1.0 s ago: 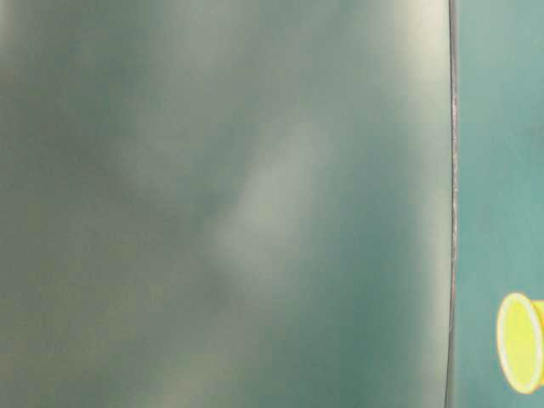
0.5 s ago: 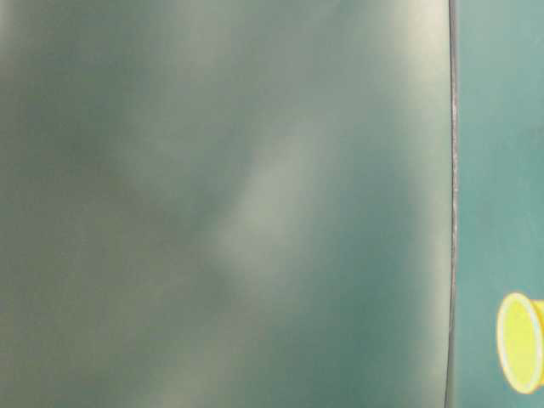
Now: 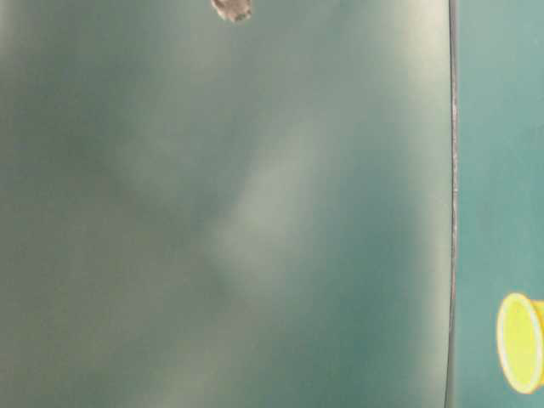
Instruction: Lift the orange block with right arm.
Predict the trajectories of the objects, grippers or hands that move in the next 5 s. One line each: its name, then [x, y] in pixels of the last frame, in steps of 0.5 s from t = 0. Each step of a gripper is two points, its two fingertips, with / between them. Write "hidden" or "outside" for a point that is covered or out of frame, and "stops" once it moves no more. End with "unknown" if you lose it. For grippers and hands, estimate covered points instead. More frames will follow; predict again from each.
black robot gripper: [240, 16]/[244, 8] [318, 28]/[322, 20] [419, 21]/[423, 11] outside outside outside outside outside outside outside outside

